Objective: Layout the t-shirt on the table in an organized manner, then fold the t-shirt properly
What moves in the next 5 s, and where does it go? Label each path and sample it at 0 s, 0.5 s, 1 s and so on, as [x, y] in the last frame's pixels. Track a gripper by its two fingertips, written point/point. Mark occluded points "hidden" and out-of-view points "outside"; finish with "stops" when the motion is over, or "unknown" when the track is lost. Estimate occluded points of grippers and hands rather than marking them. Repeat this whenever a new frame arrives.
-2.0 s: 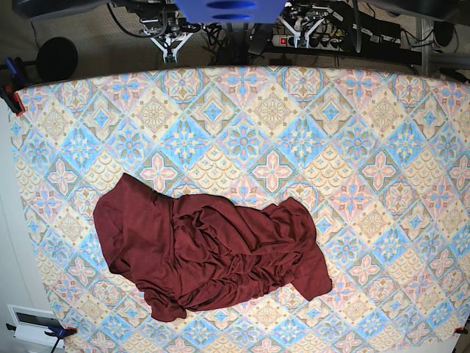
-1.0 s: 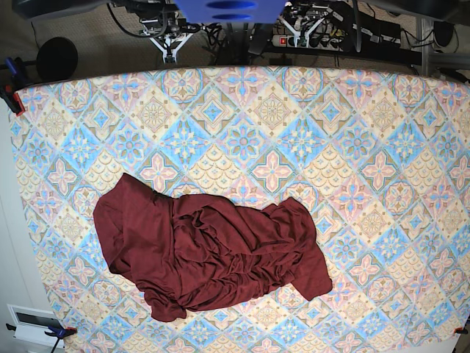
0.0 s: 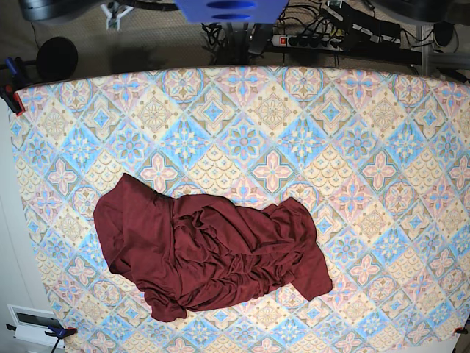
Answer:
maroon long-sleeved shirt: [208, 249] [208, 249] [208, 249] [208, 249] [208, 249] [208, 249] [208, 249] [217, 245] [262, 224] [307, 204] [325, 196]
robot's left gripper: outside outside [341, 37]/[340, 37] [341, 94]/[341, 93] [328, 186]/[325, 186] [315, 212]/[302, 215] [286, 221]/[275, 223] [333, 216]/[332, 216] [467, 174]/[466, 175] [453, 138]/[450, 142] [416, 156]/[403, 158]
robot's right gripper: [129, 3]/[129, 3] [98, 6]/[98, 6] [72, 60]/[71, 60] [76, 85]/[76, 85] [95, 119]/[95, 119] [108, 114]/[108, 114] [109, 115]/[109, 115] [108, 124]/[107, 124] [116, 143]/[116, 143] [178, 150]/[167, 152] [192, 159]/[181, 161]

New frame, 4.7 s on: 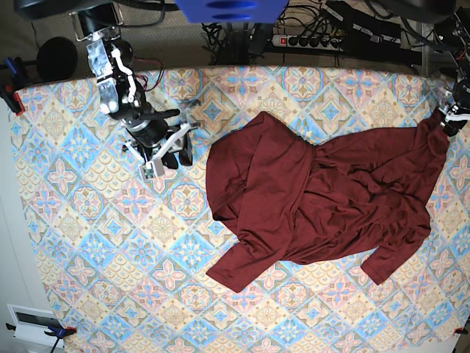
maroon long-sleeved shirt: [325, 196] [325, 196] [325, 196] [325, 196] [325, 196] [325, 196] [325, 196] [335, 192] [350, 183] [355, 179] [357, 179]
robot's left gripper: [454, 130]/[446, 138] [376, 183]/[362, 182] [302, 216]/[287, 215] [270, 223]/[269, 223] [325, 209]/[324, 209] [283, 223]/[265, 223] [264, 219]/[262, 219] [299, 219]/[297, 218] [371, 157]/[369, 157] [379, 140]/[372, 142] [379, 129]/[370, 132]
robot's right gripper: [189, 157]/[178, 160] [194, 156]/[182, 158] [195, 147]/[183, 149] [192, 148]/[181, 150] [191, 153]/[180, 155] [192, 149]/[181, 151] [192, 147]/[181, 149] [196, 146]/[185, 147] [213, 145]/[202, 149] [262, 132]/[249, 142] [276, 151]/[265, 162]

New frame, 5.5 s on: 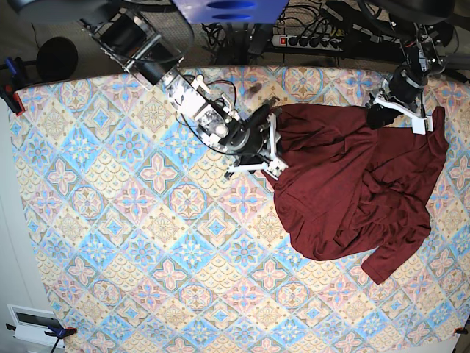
maroon long-sleeved shirt: [358, 179] [350, 184] [339, 189] [335, 191] [334, 191] [335, 189] [332, 187] [316, 186] [306, 185] stops
robot's left gripper: [379, 126]/[370, 129] [378, 127]/[370, 129] [380, 173]/[371, 175] [318, 212]/[305, 214] [276, 206]/[271, 206] [301, 187]/[300, 187] [353, 106]/[352, 106] [358, 84]/[358, 84] [360, 133]/[349, 129] [328, 151]/[316, 146] [330, 144]/[318, 139]
robot's right gripper: [275, 150]/[266, 159] [244, 191]/[243, 192] [190, 213]/[189, 214] [194, 185]/[193, 186] [194, 185]/[193, 185] [192, 182]/[191, 182] [185, 200]/[184, 201] [152, 212]/[151, 212] [157, 215]/[149, 217] [191, 175]/[182, 180] [222, 137]/[211, 153]

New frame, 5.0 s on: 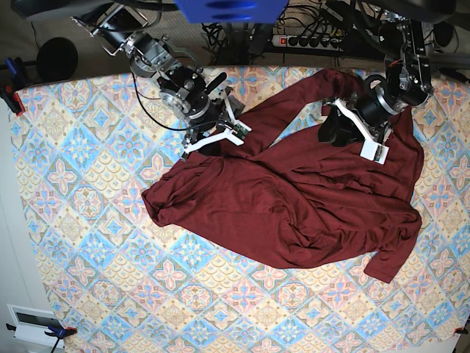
maroon long-sleeved shirt: [303, 185] [303, 185] [303, 185] [295, 190] [287, 194] [280, 198] [276, 201] [272, 204] stops
robot's left gripper: [330, 144]/[318, 139] [329, 141]/[318, 136] [329, 137]/[318, 133] [329, 137]/[318, 134] [337, 137]/[325, 134] [340, 138]/[329, 135] [357, 142]/[346, 140] [396, 191]/[388, 194] [364, 230]/[354, 232] [378, 223]/[367, 226] [394, 215]/[383, 218]
robot's right gripper: [222, 137]/[211, 153] [222, 155]/[212, 171] [217, 165]/[208, 181] [221, 185]/[220, 186] [194, 246]/[193, 247] [142, 284]/[141, 284] [140, 282]/[121, 288] [148, 213]/[128, 219] [157, 180]/[138, 187] [157, 181]/[137, 188] [166, 181]/[146, 187]

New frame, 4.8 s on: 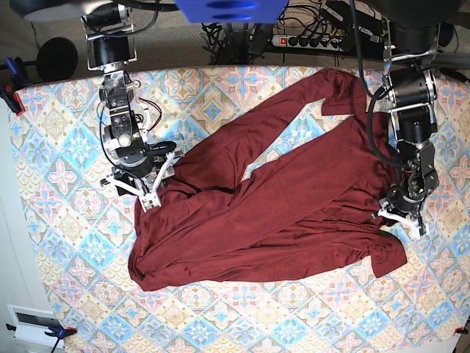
maroon long-sleeved shirt: [272, 204] [272, 204] [272, 204] [271, 204] [263, 199] [256, 194] [241, 191] [237, 190] [235, 193] stops
robot's left gripper: [395, 215]/[385, 220] [397, 213]/[379, 219] [404, 185]/[388, 192] [394, 157]/[377, 161] [393, 156]/[376, 160] [386, 150]/[370, 150] [356, 152]/[340, 150] [325, 154]/[314, 153] [383, 165]/[382, 166] [396, 149]/[395, 150] [367, 133]/[355, 135]
robot's right gripper: [161, 181]/[141, 187] [166, 182]/[145, 189] [150, 185]/[130, 191] [152, 210]/[134, 210] [148, 205]/[139, 205] [92, 193]/[92, 193] [63, 184]/[63, 184] [65, 184]/[64, 183] [65, 184]/[64, 184] [66, 179]/[65, 179] [68, 172]/[67, 172]

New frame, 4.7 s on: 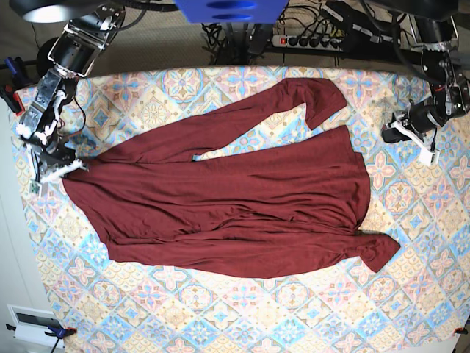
maroon long-sleeved shirt: [234, 193] [233, 194] [232, 196] [234, 201] [249, 199] [257, 192] [261, 188] [262, 187] [262, 187] [262, 187] [249, 193]
robot's left gripper: [384, 142]/[381, 143] [349, 142]/[337, 142] [325, 161]/[324, 161] [391, 228]/[390, 229] [408, 185]/[407, 185] [397, 151]/[396, 151] [425, 160]/[415, 164] [407, 208]/[394, 213] [396, 212]/[383, 216] [395, 198]/[381, 202] [390, 195]/[377, 199]
robot's right gripper: [69, 170]/[68, 170] [68, 172]/[67, 172] [65, 177]/[64, 176] [79, 184]/[79, 184] [112, 166]/[111, 166] [118, 155]/[118, 154] [111, 161]/[100, 160] [138, 231]/[126, 233] [143, 235]/[132, 236] [142, 224]/[126, 228] [120, 240]/[119, 240]

